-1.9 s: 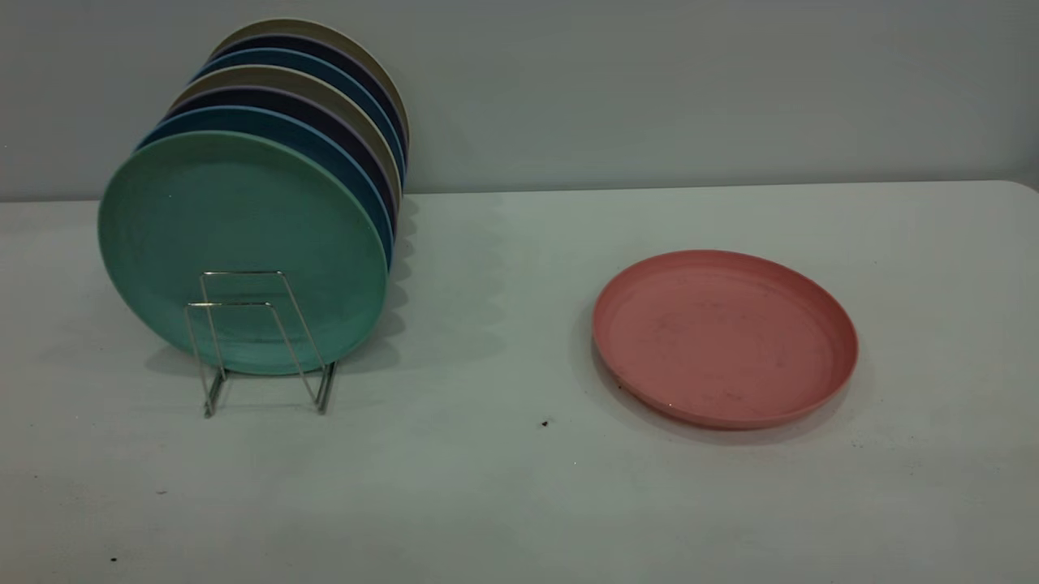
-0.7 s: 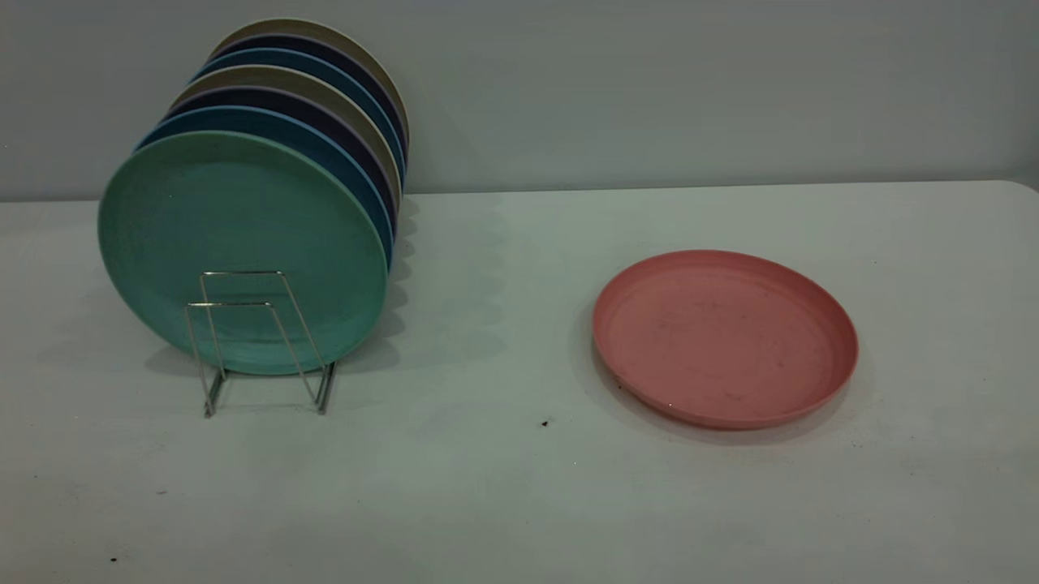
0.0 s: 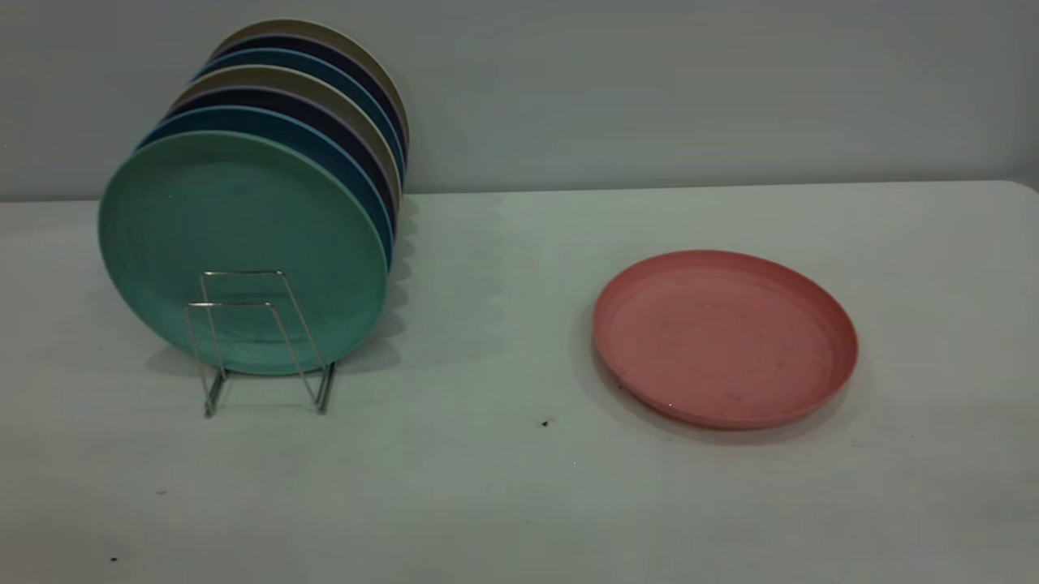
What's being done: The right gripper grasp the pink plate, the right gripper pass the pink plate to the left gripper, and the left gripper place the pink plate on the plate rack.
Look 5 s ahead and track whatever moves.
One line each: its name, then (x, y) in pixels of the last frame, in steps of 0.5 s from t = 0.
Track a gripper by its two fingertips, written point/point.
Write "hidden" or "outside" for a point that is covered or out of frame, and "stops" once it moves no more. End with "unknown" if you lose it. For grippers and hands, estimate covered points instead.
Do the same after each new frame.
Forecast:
pink plate: (726, 339) (726, 339) (726, 339) (726, 339) (726, 339) (719, 338) (713, 338) (709, 337) (704, 337) (700, 345) (701, 315)
robot's left gripper: outside outside (48, 175)/(89, 148) (51, 171)/(91, 143) (53, 175)/(92, 147) (59, 189)/(95, 160) (62, 194)/(96, 165) (64, 202)/(96, 172) (65, 205)/(96, 175) (66, 209)/(96, 179) (77, 177)/(106, 136)
robot's right gripper: outside outside (886, 219)/(925, 230) (869, 289)/(903, 303) (847, 322)/(877, 334) (833, 347)/(862, 360) (810, 338)/(832, 350) (814, 337)/(835, 348) (799, 338)/(821, 348) (809, 358)/(810, 359) (806, 330)/(807, 331)

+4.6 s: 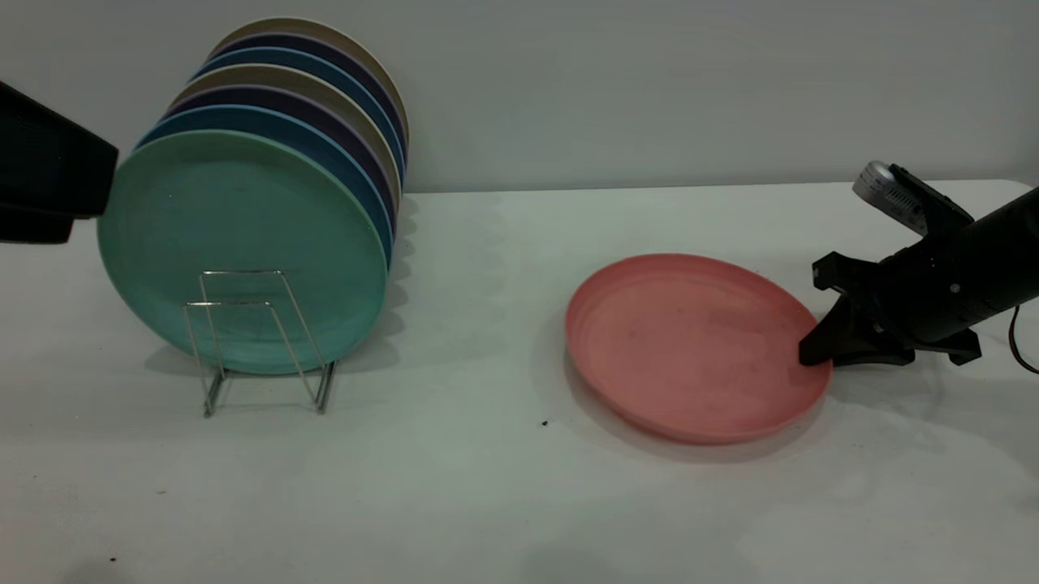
pink plate: (700, 347) (700, 309) (677, 323) (651, 338) (566, 350) (524, 356) (492, 360) (448, 365) (404, 369) (356, 401) (296, 356)
robot's left gripper: (66, 210)/(96, 181) (82, 180)/(112, 139) (206, 257)/(236, 216) (288, 287)/(314, 245) (292, 289)/(318, 247) (287, 294)/(315, 253) (287, 294)/(315, 253) (284, 290)/(300, 269) (283, 313)/(293, 301) (264, 346)/(270, 342) (209, 321)/(216, 322)
robot's right gripper: (806, 358)/(807, 358) (808, 327)/(809, 328) (789, 330)/(790, 331) (756, 340)/(756, 341) (659, 356)/(660, 357) (641, 347)/(642, 348) (600, 346)/(601, 347) (533, 335)/(534, 337) (517, 307)/(536, 335) (617, 315)/(645, 364) (692, 319)/(709, 346)

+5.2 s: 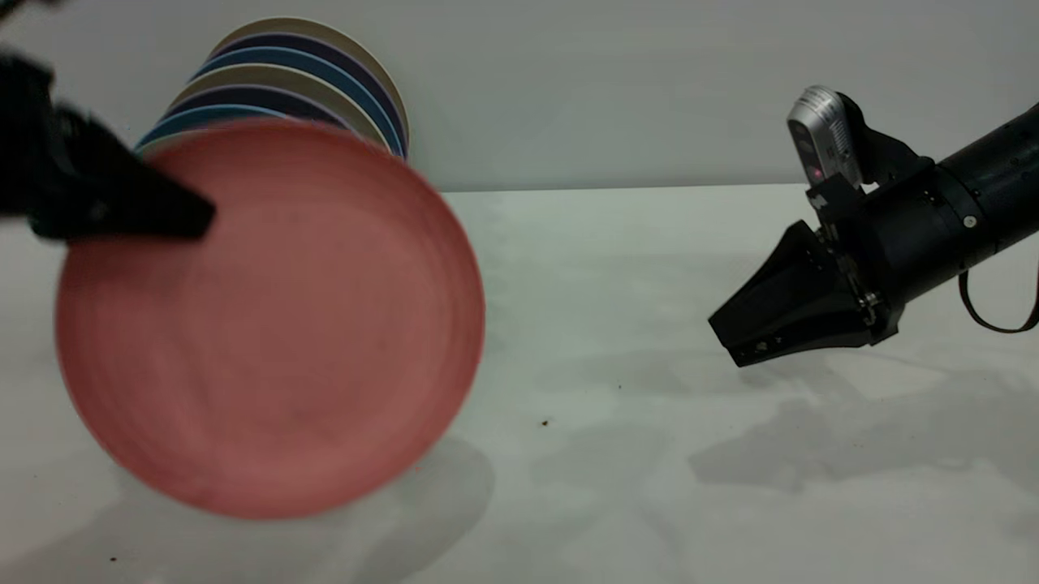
pink plate: (270, 318) (108, 282) (130, 191) (145, 141) (154, 137) (170, 121) (177, 139) (185, 163) (196, 194) (215, 244) (229, 282)
robot's left gripper: (199, 222)/(205, 226) (87, 144)/(86, 154) (117, 30)/(114, 42) (136, 34)/(135, 46) (140, 28)/(140, 40) (170, 8)/(169, 19) (180, 16)/(179, 27) (195, 61)/(194, 71) (198, 67)/(196, 82) (195, 56)/(190, 103) (141, 140)/(139, 176)
robot's right gripper: (719, 333)/(730, 351) (731, 350)/(740, 362) (735, 357)/(745, 368) (736, 358)/(747, 369) (735, 381)/(746, 393) (734, 404)/(746, 417) stops

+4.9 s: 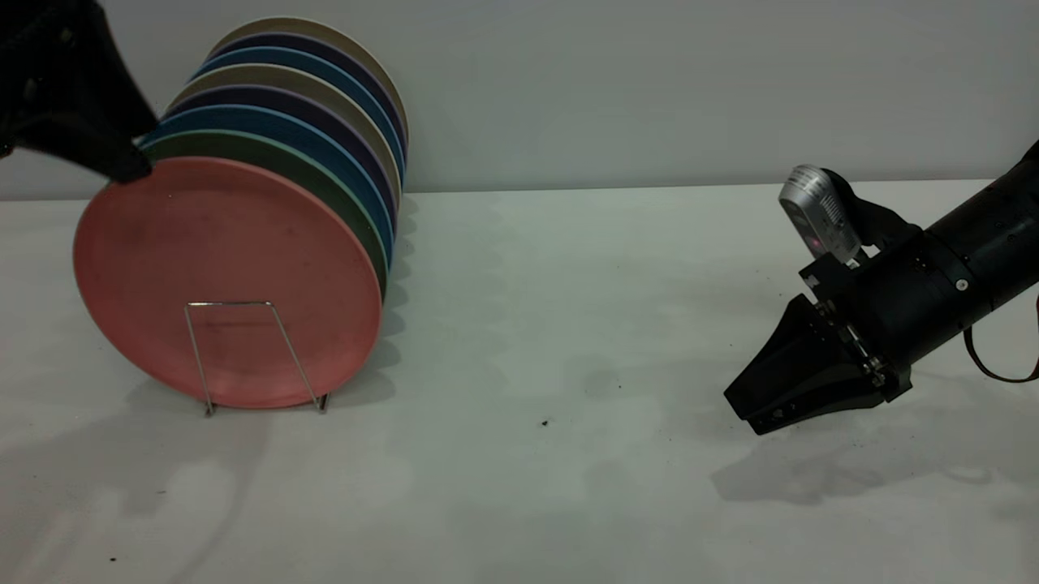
robot's left gripper: (150, 132)/(141, 173) (4, 102)/(51, 107) outside outside outside outside outside outside outside stops
robot's right gripper: (736, 406)/(749, 419) (868, 351)/(894, 352) outside outside outside outside outside outside outside outside outside

